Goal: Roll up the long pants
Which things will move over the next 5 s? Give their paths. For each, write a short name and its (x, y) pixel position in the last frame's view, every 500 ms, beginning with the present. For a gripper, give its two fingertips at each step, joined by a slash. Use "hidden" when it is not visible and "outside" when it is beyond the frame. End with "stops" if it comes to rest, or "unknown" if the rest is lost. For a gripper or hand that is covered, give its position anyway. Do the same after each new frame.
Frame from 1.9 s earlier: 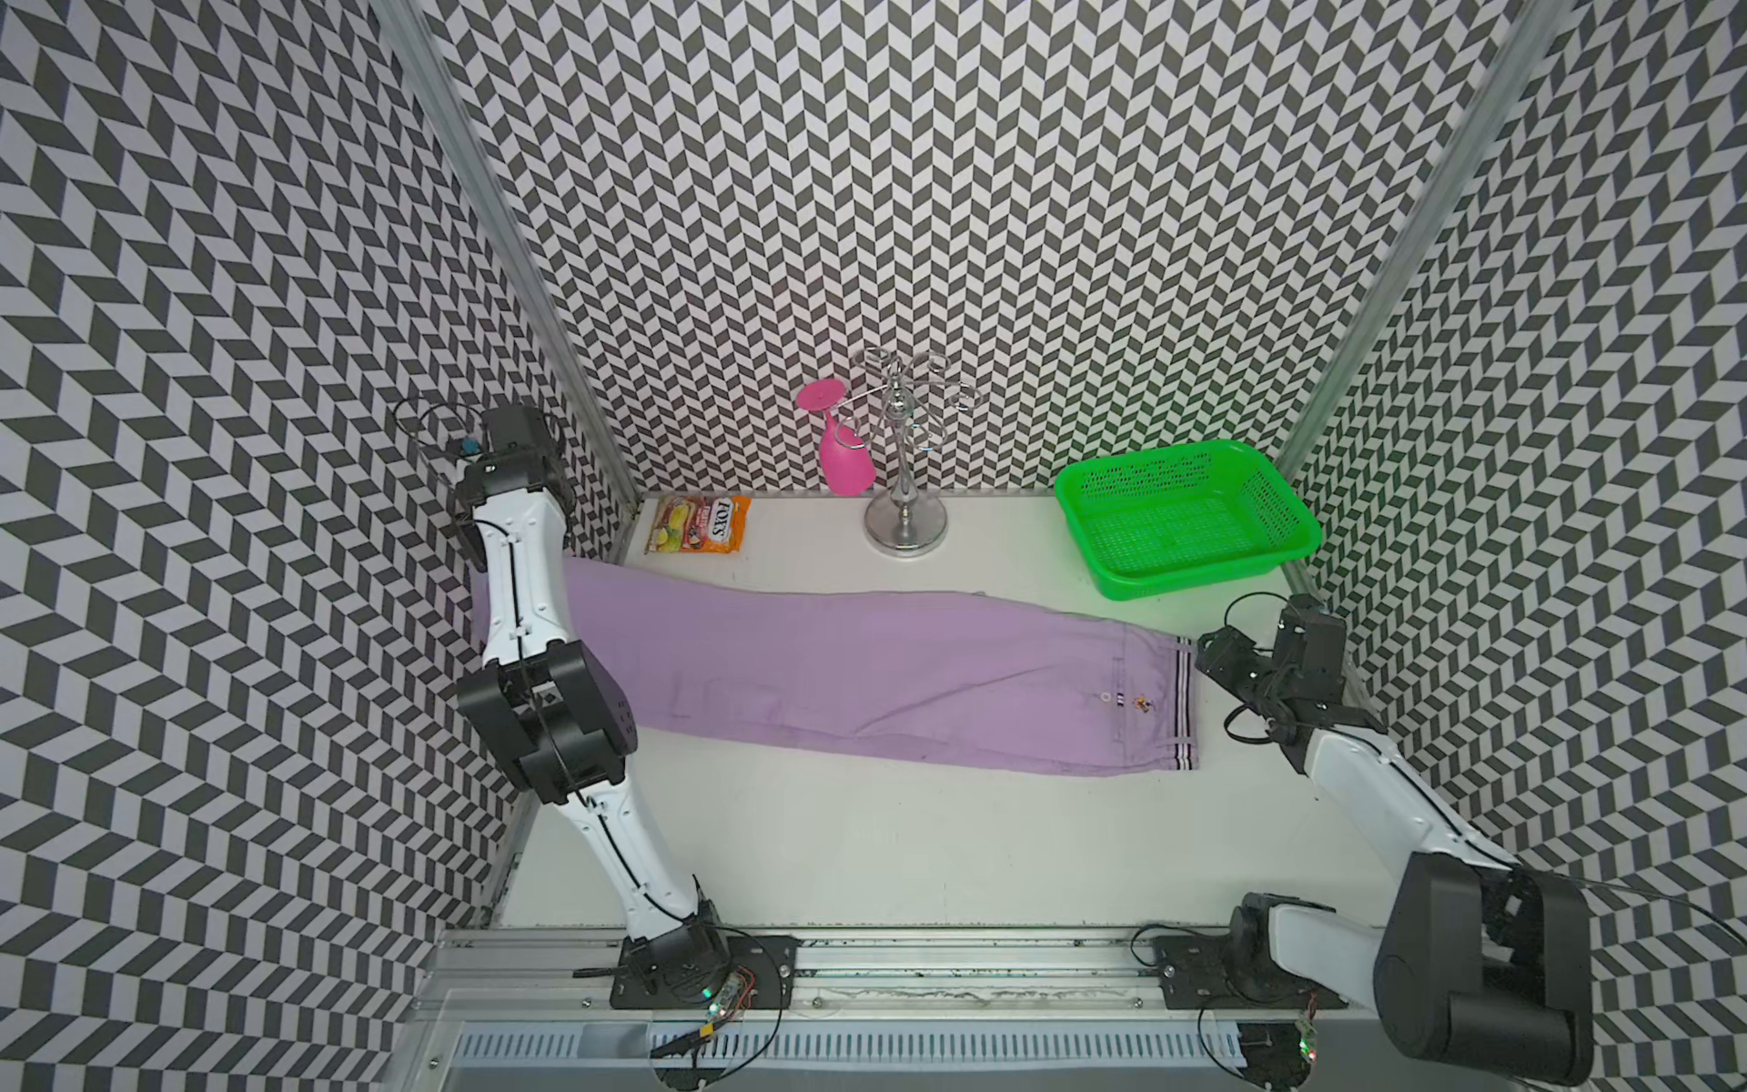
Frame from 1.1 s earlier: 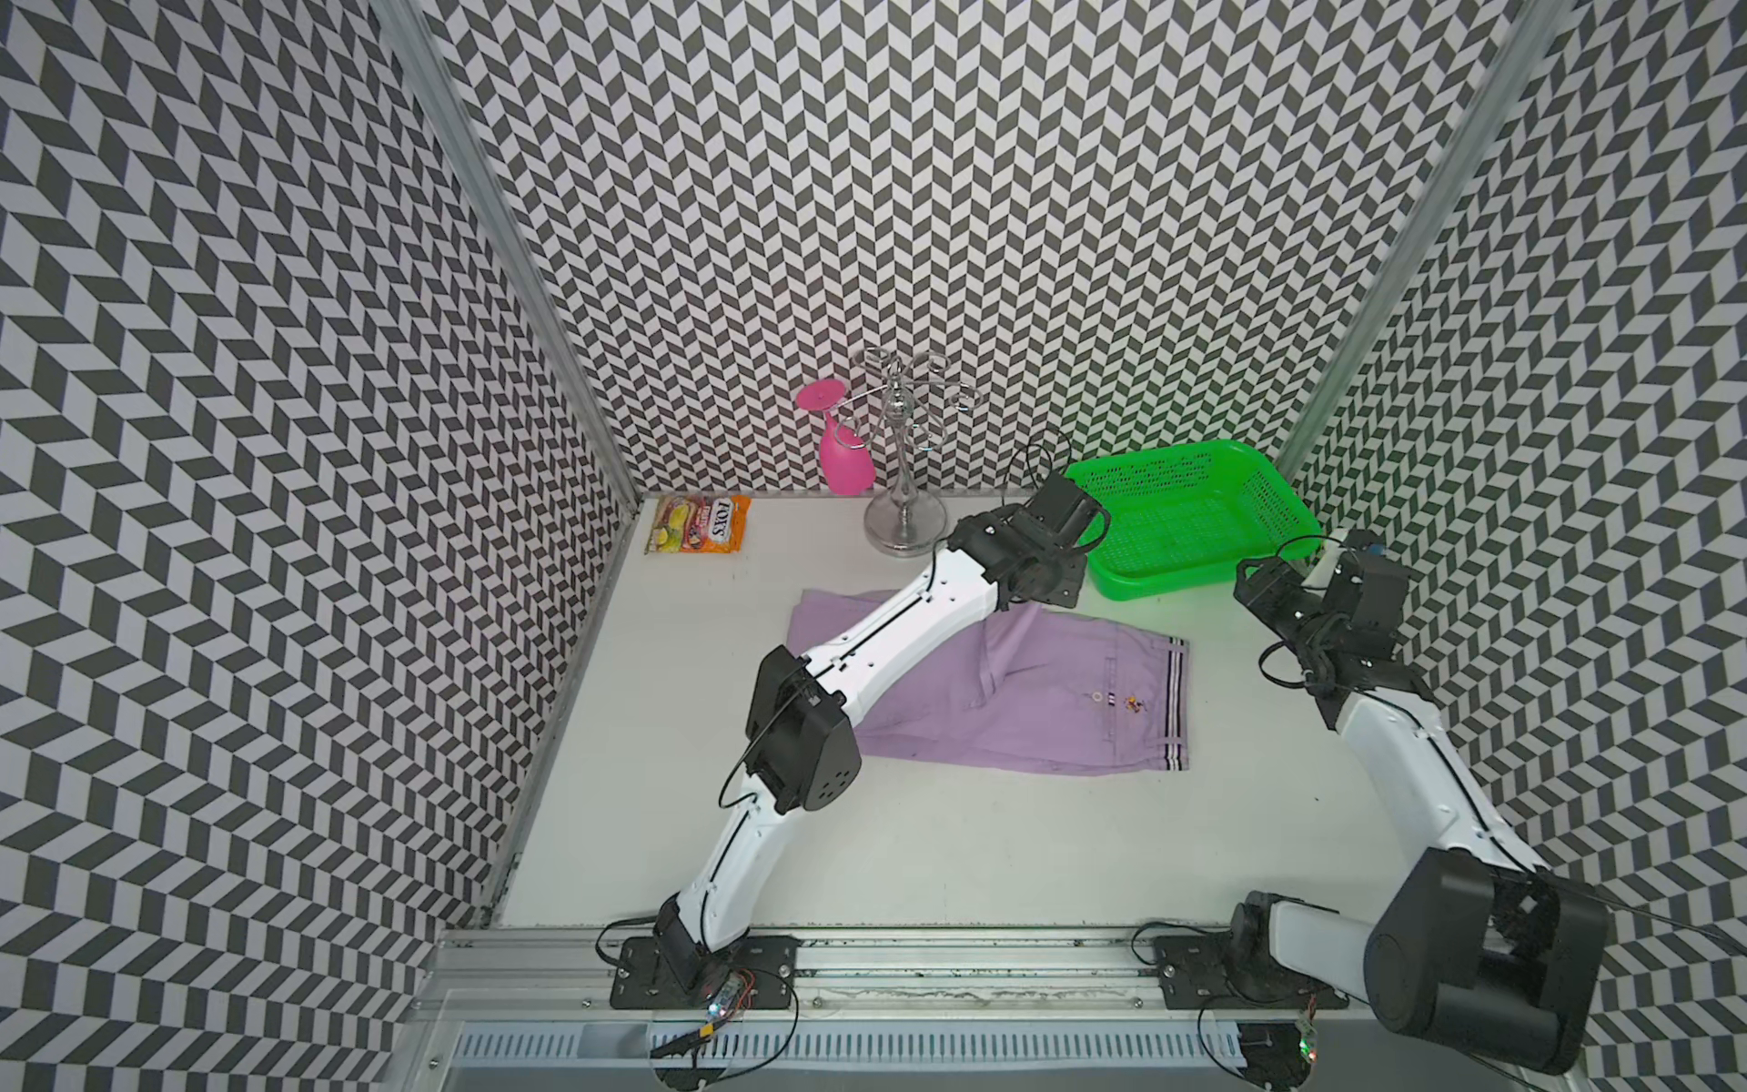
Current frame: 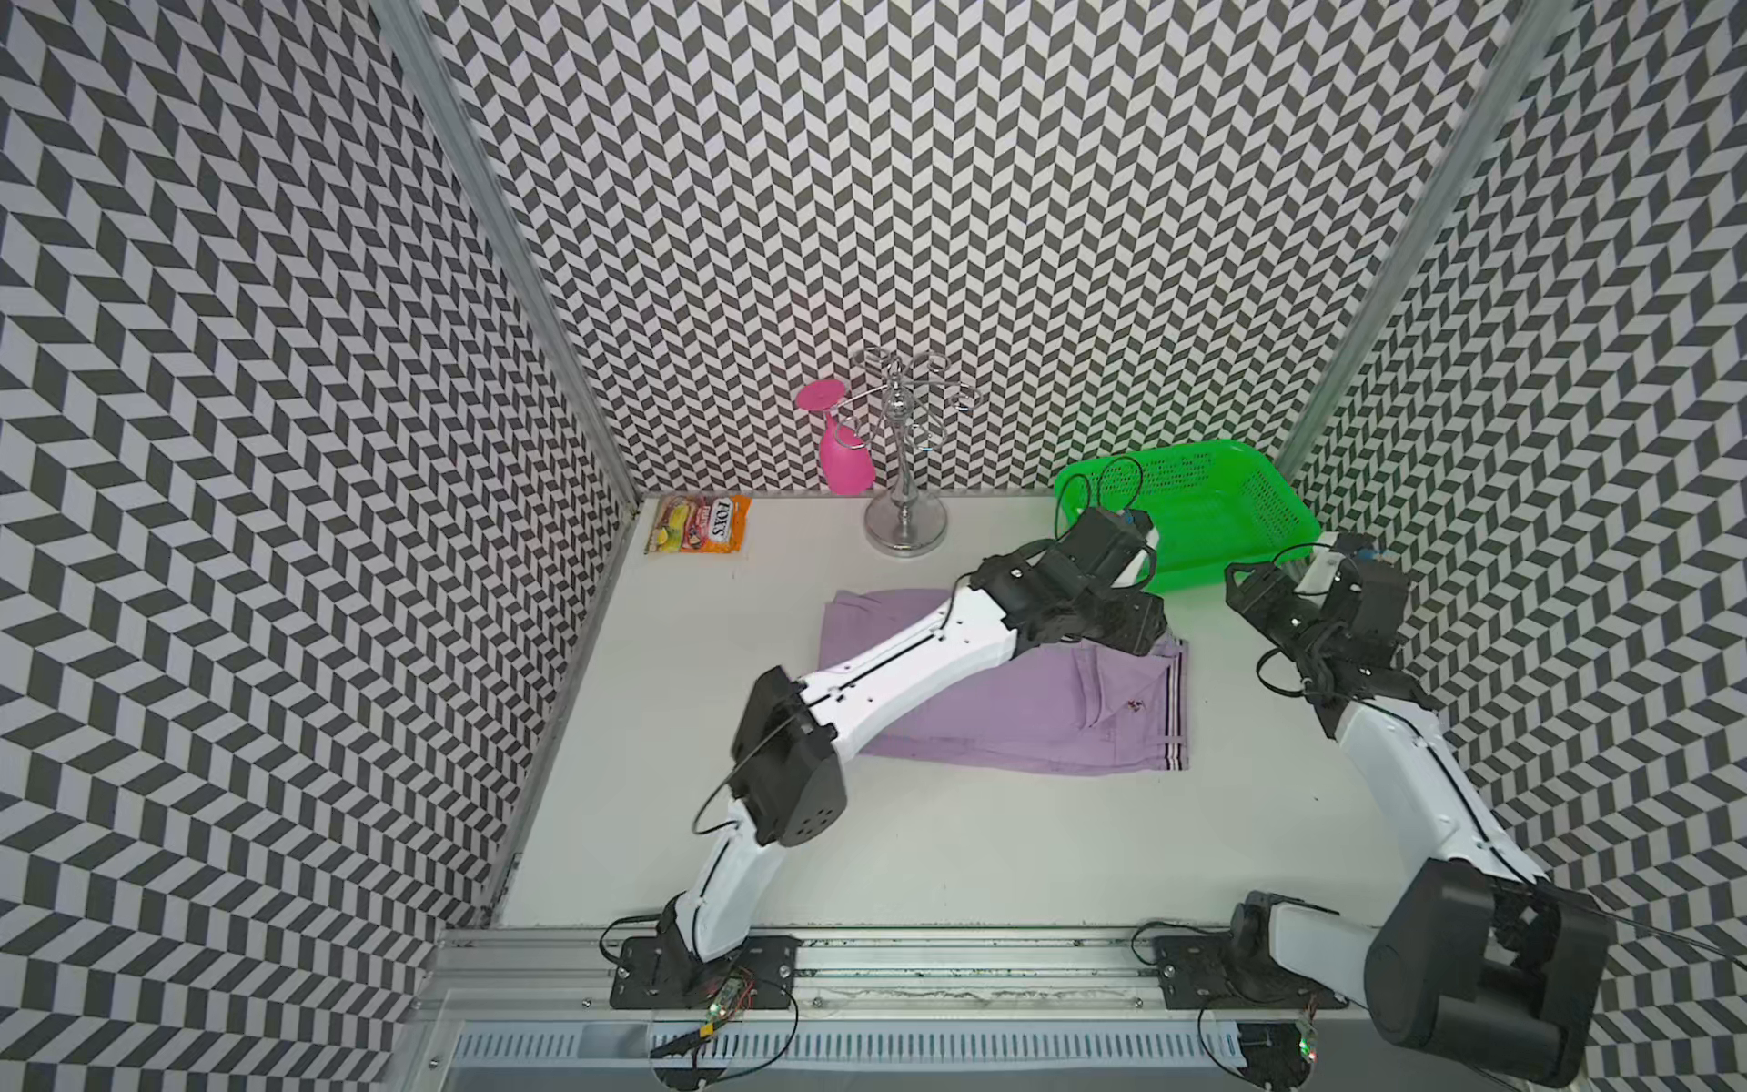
purple long pants: (996, 682) (988, 682) (988, 682) (987, 683) (983, 685) (976, 686) (924, 689) (880, 692) (905, 667) (969, 674) (984, 685)
robot's left gripper: (1123, 611)/(1162, 622) (800, 635)/(841, 629) (822, 678)/(854, 675) (836, 675)/(838, 675) (825, 677)/(827, 677) (827, 677)/(829, 676) (747, 693)/(749, 691) (739, 700)/(741, 698) (836, 734)/(838, 733) (964, 758)/(985, 750) (955, 653)/(970, 650)
robot's right gripper: (1224, 567)/(1252, 590) (1080, 660)/(1116, 669) (1068, 667)/(1108, 671) (1096, 672)/(1104, 672) (1135, 700)/(1139, 701) (1148, 729)/(1167, 744) (1061, 678)/(1064, 678) (993, 664)/(995, 663) (981, 574)/(983, 574) (971, 560)/(983, 556) (1016, 626)/(1021, 626)

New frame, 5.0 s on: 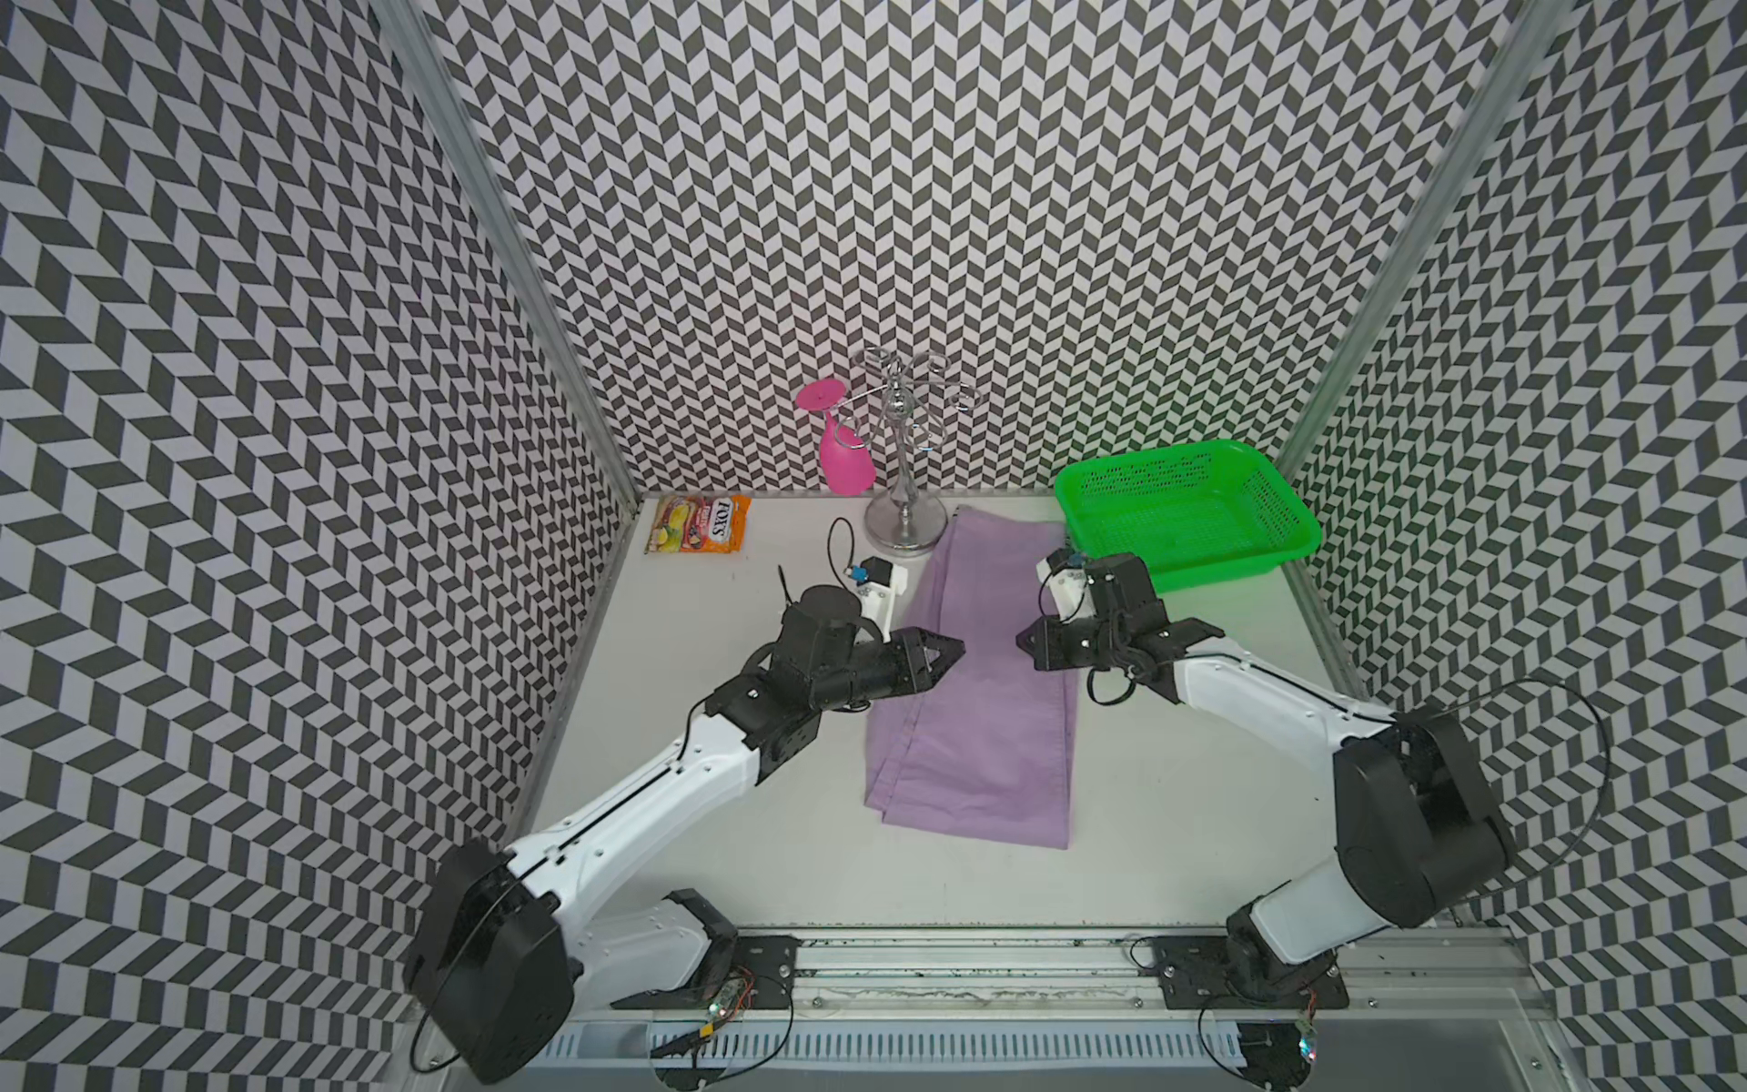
robot's left gripper: (955, 653)/(966, 651) (943, 785)/(944, 785) (952, 812)/(953, 812) (923, 766)/(927, 765) (864, 802)/(893, 794) (905, 824)/(921, 822) (914, 840)/(915, 840) (906, 830)/(907, 829) (908, 801)/(909, 801) stops
robot's right gripper: (1014, 640)/(1018, 639) (1019, 804)/(1020, 804) (1032, 803)/(1033, 803) (1037, 758)/(1055, 756) (1055, 805)/(1089, 816) (1043, 827)/(1055, 831) (1037, 850)/(1040, 850) (1029, 825)/(1060, 829) (966, 871)/(1002, 823) (961, 897)/(1002, 835) (966, 857)/(987, 828)

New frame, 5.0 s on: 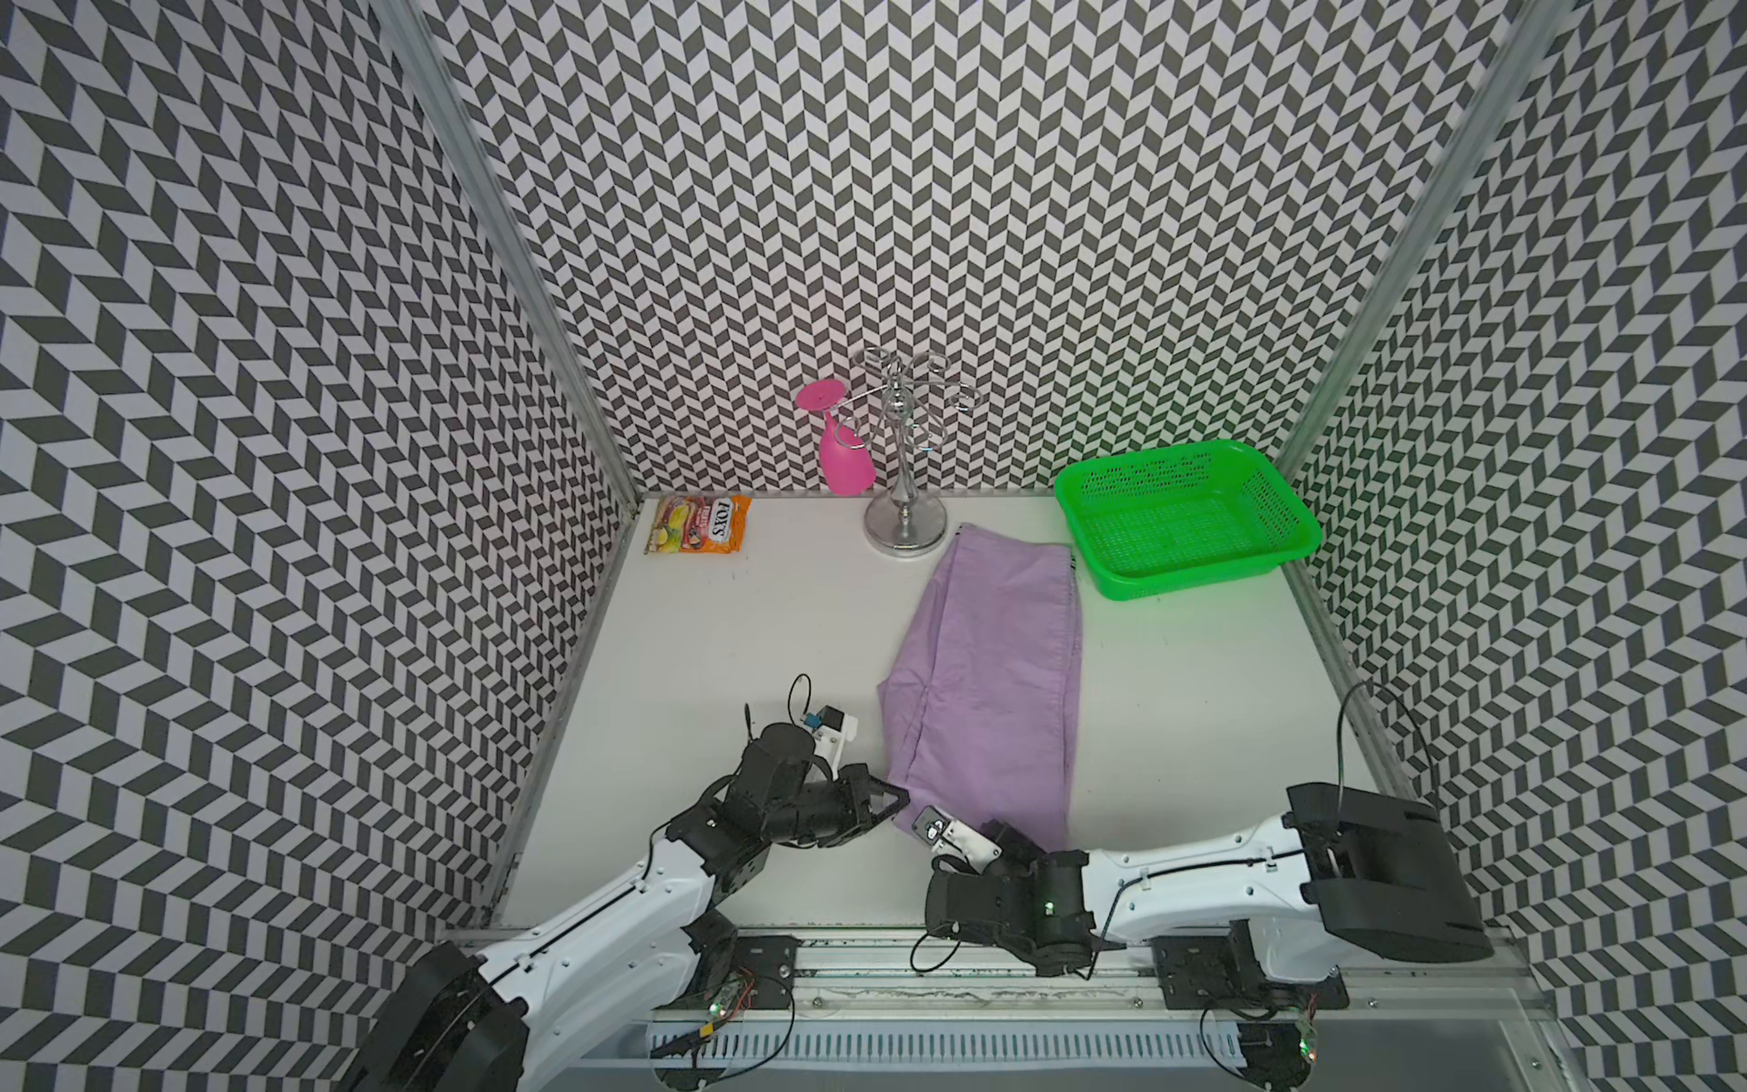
robot's left gripper: (906, 798)/(907, 798) (891, 805)/(912, 793) (862, 749)/(882, 741) (885, 745)/(890, 744) (891, 810)/(892, 810) (894, 760)/(895, 759) (874, 783)/(875, 783) stops
robot's right gripper: (966, 857)/(987, 828) (961, 869)/(962, 865) (943, 843)/(944, 841) (940, 834)/(941, 832) (939, 820)/(939, 819) (940, 822)/(940, 821) (941, 818)/(948, 806) (946, 766)/(954, 753) (966, 845)/(967, 843) (972, 814)/(974, 812) (917, 860)/(937, 816)

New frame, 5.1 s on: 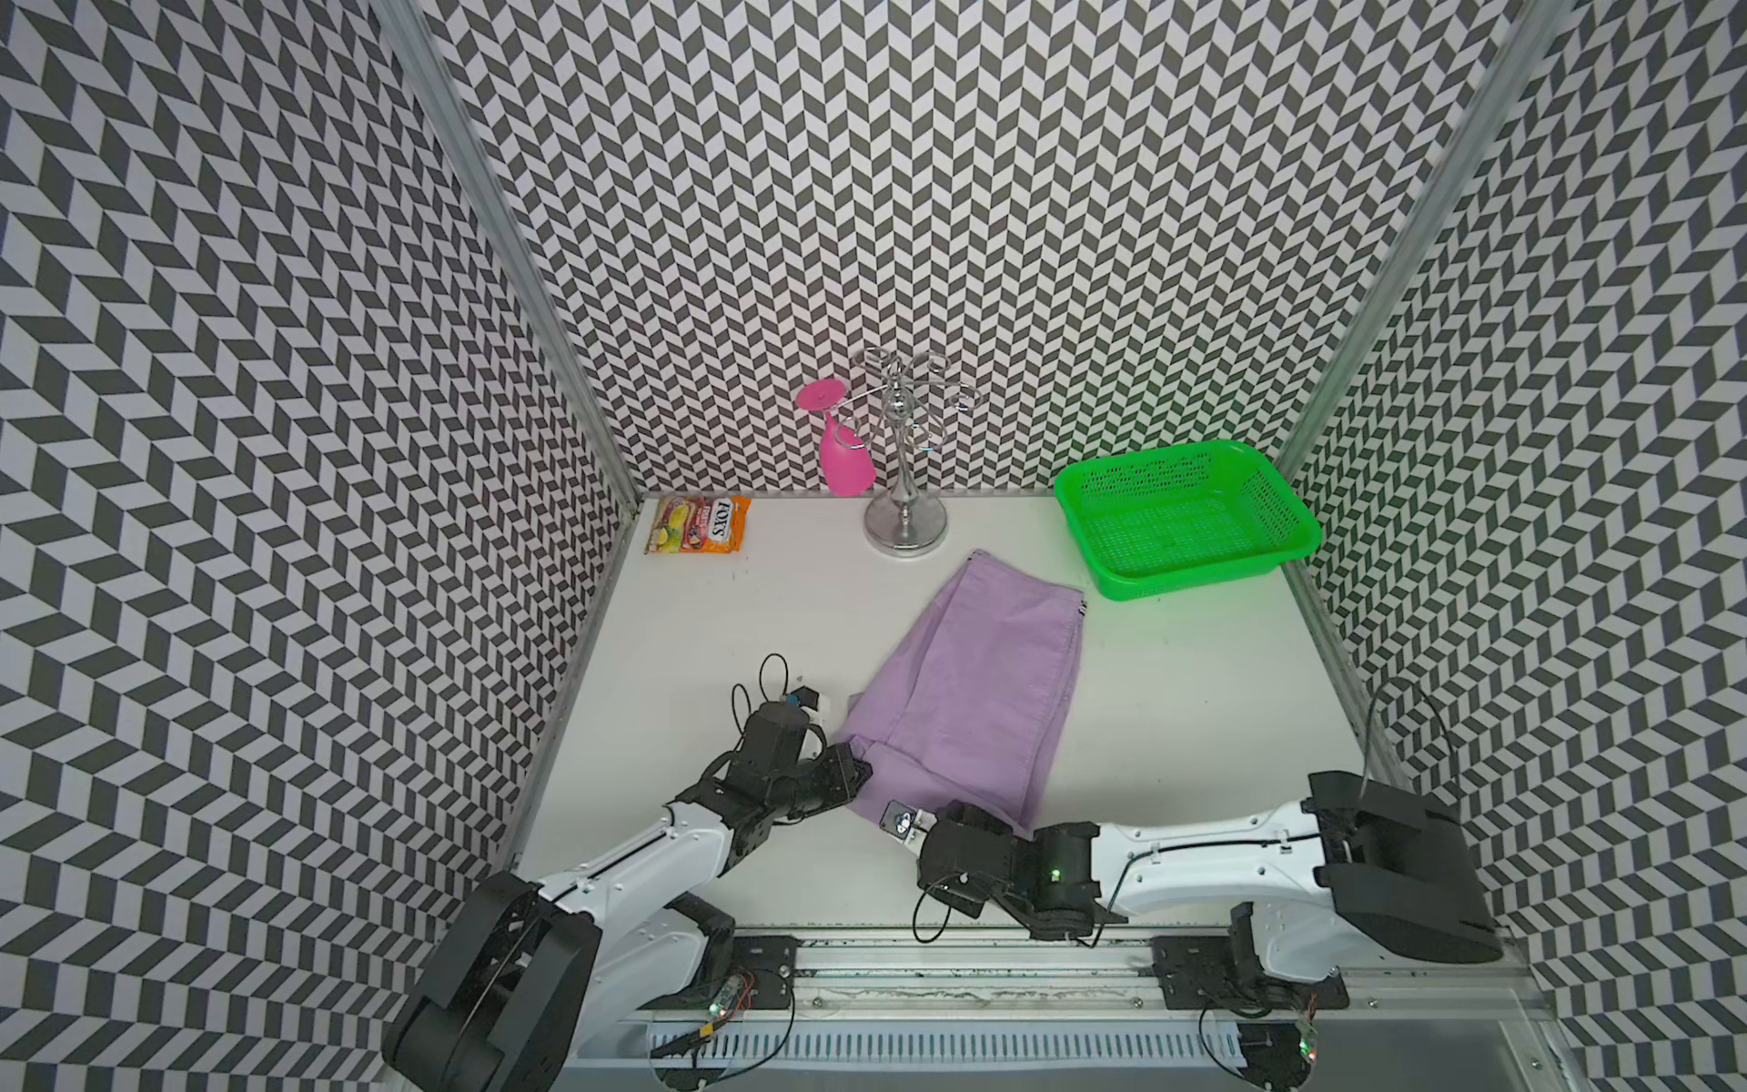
purple long pants: (972, 713) (972, 707) (972, 702) (958, 733) (950, 750) (947, 750) (951, 741) (955, 732) (955, 722) (955, 715) (951, 707)
robot's left gripper: (870, 772)/(870, 771) (870, 775)/(871, 775) (865, 765)/(866, 765) (861, 710)/(861, 710) (854, 707)/(855, 707) (864, 714)/(864, 714) (901, 766)/(902, 766) (878, 750)/(879, 750) stops
robot's right gripper: (921, 859)/(941, 815) (894, 855)/(920, 806) (909, 814)/(912, 809) (907, 830)/(909, 827) (902, 799)/(903, 797) (921, 786)/(923, 784) (923, 779)/(925, 776) (883, 806)/(911, 745) (905, 823)/(936, 765) (887, 864)/(917, 795) (895, 801)/(927, 757)

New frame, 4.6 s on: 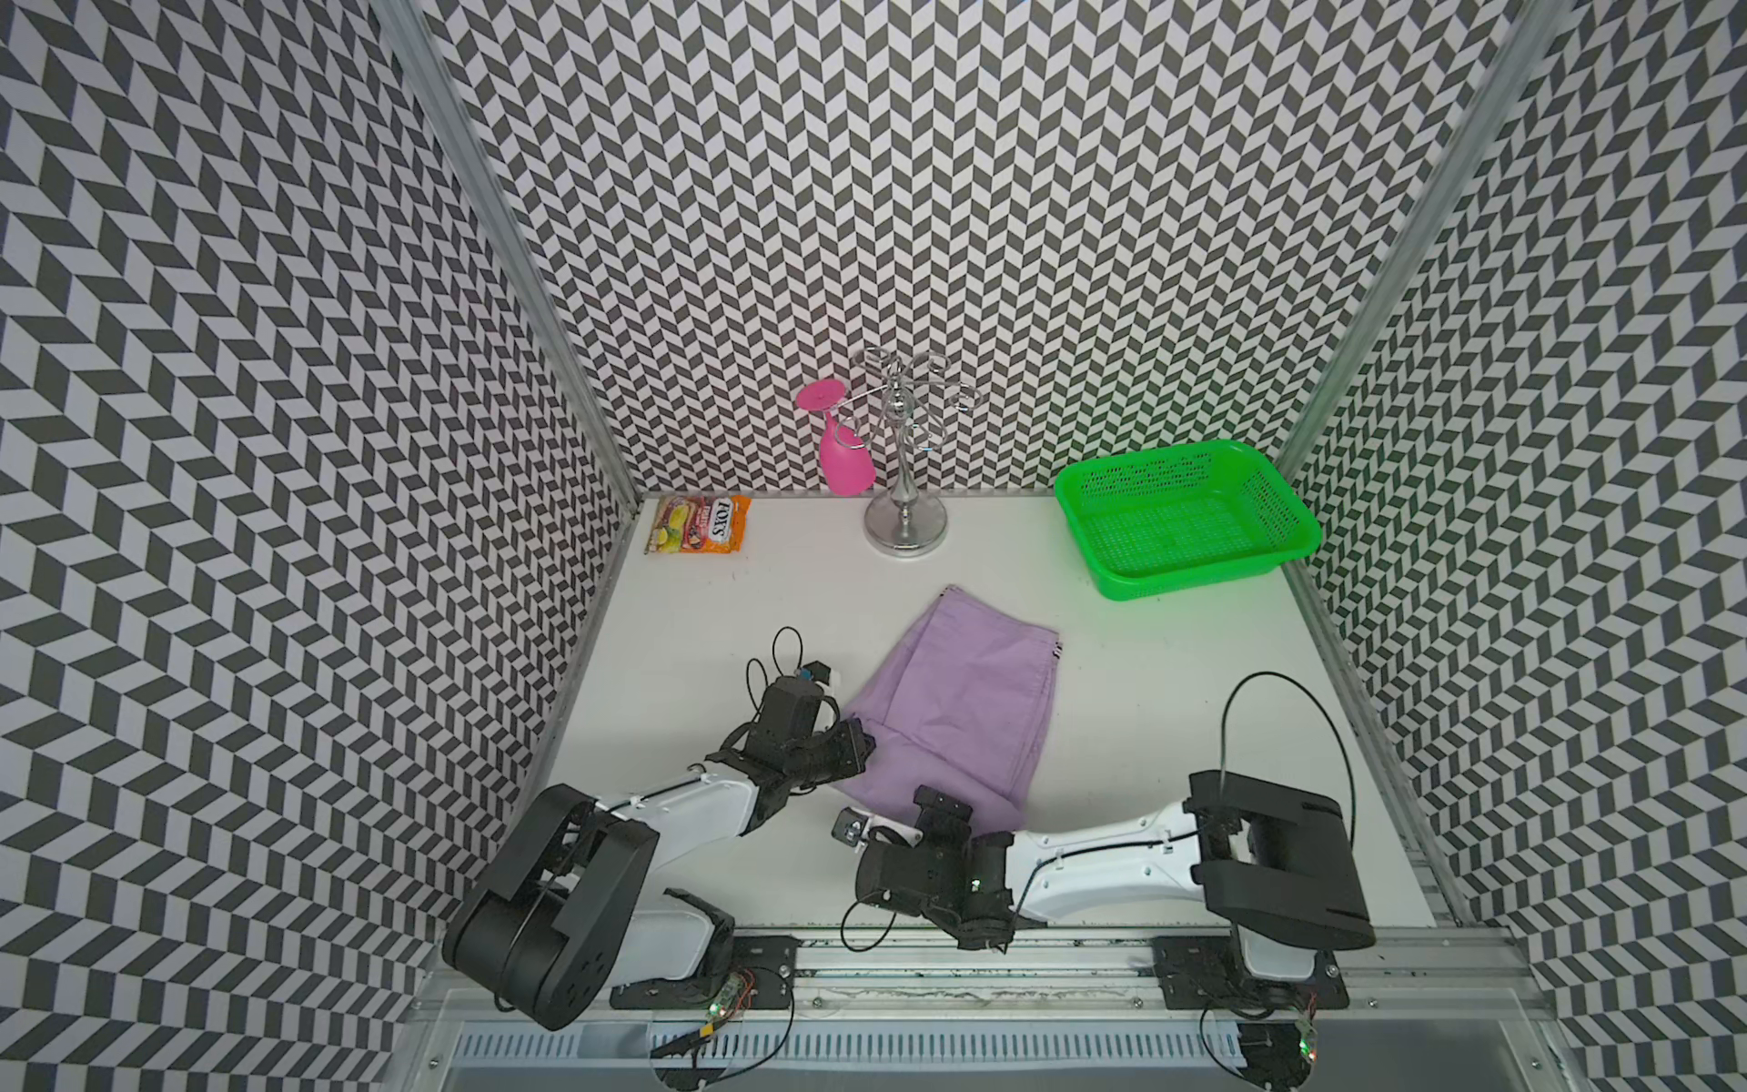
purple long pants: (955, 715) (949, 705) (936, 709) (900, 761) (884, 762) (884, 736) (889, 720) (890, 713) (890, 710) (879, 700) (871, 696)
robot's left gripper: (873, 745)/(874, 744) (871, 743)/(872, 742) (843, 715)/(844, 715) (828, 656)/(829, 656) (836, 685)/(837, 685) (865, 738)/(866, 737) (870, 701)/(871, 701) (835, 713)/(836, 713) (828, 724)/(829, 723) (824, 721)/(825, 720) (816, 711)/(817, 710)
robot's right gripper: (891, 858)/(921, 792) (901, 790)/(927, 756) (870, 791)/(872, 787) (891, 786)/(893, 784) (876, 816)/(878, 813) (870, 789)/(871, 788) (870, 759)/(872, 758) (875, 750)/(881, 746) (902, 683)/(904, 679) (939, 751)/(940, 750) (875, 805)/(891, 753)

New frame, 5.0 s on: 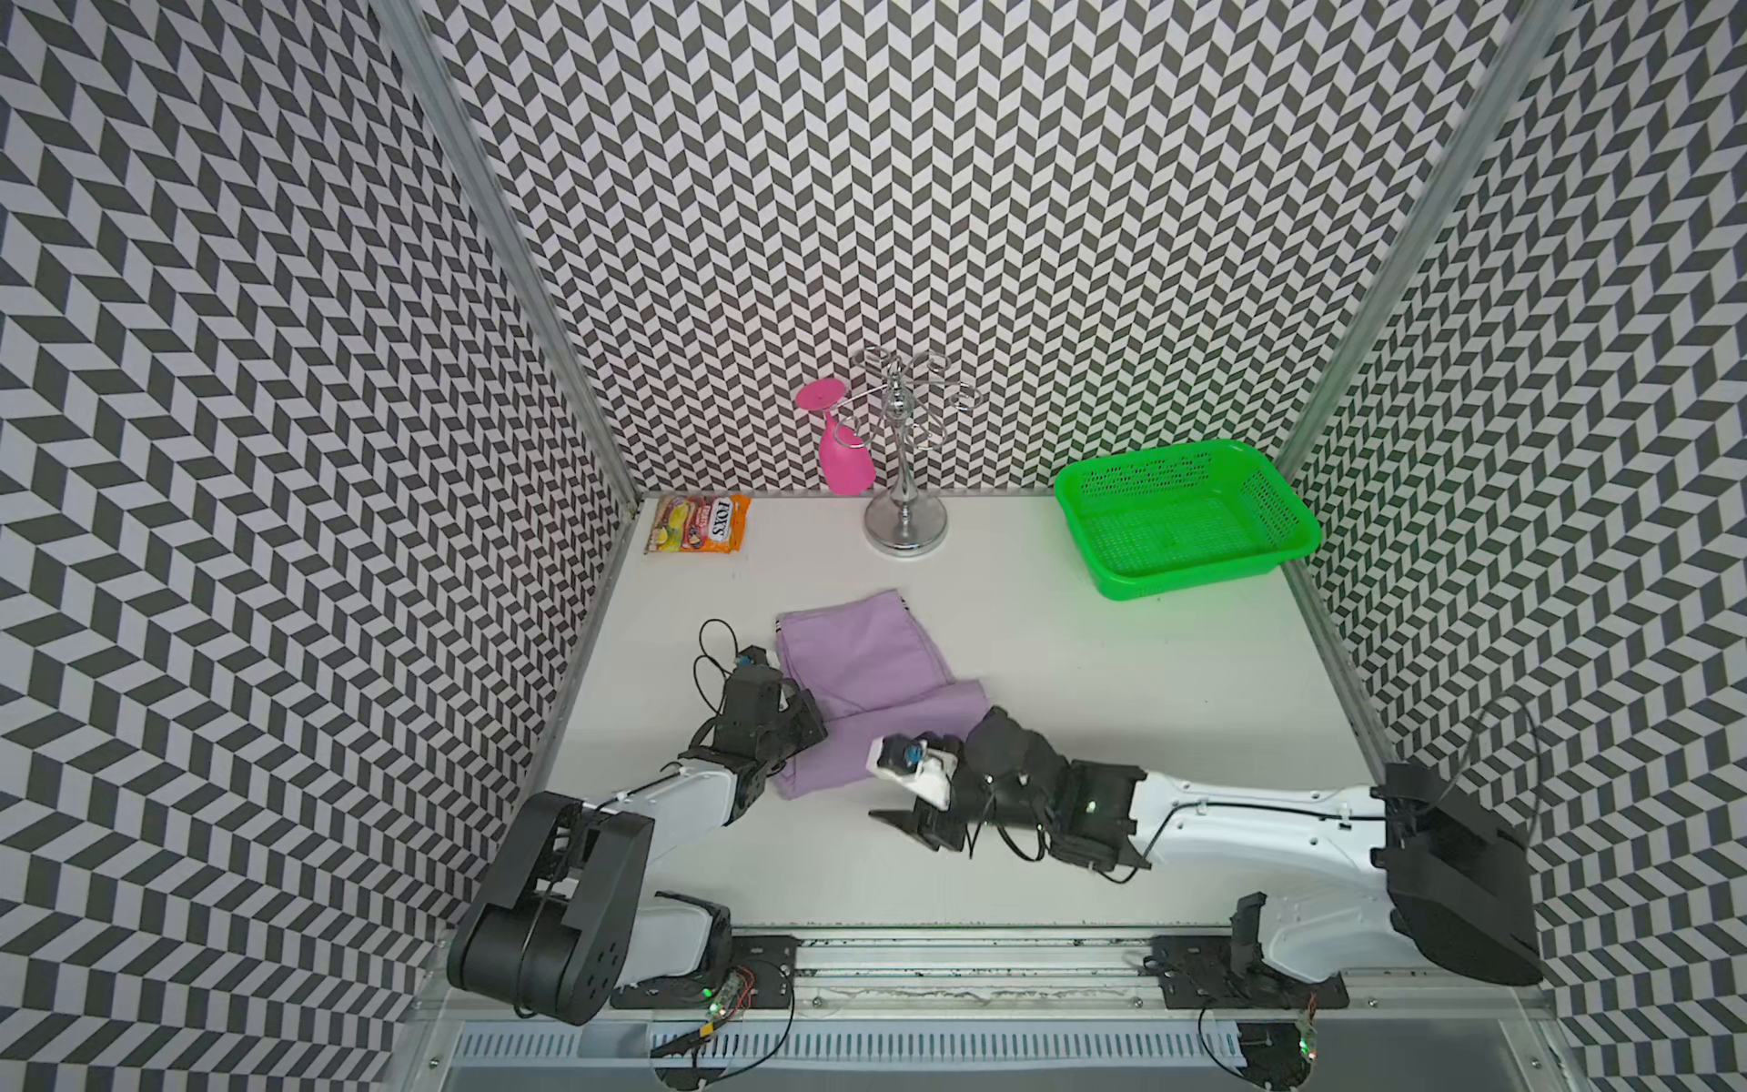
robot's left gripper: (816, 711)/(817, 710) (820, 713)/(821, 712) (821, 710)/(822, 710) (798, 646)/(799, 646) (778, 643)/(778, 642) (805, 651)/(806, 650) (825, 688)/(826, 688) (815, 686)/(816, 685) (808, 683)/(808, 682) (809, 683)/(810, 682) (795, 667)/(795, 666)
robot's right gripper: (875, 805)/(891, 753) (897, 788)/(906, 734) (868, 762)/(867, 725) (858, 749)/(858, 740) (857, 760)/(858, 754) (840, 739)/(841, 735) (842, 729)/(844, 726) (838, 717)/(851, 695) (855, 821)/(857, 739) (836, 748)/(836, 701) (828, 734)/(827, 724)

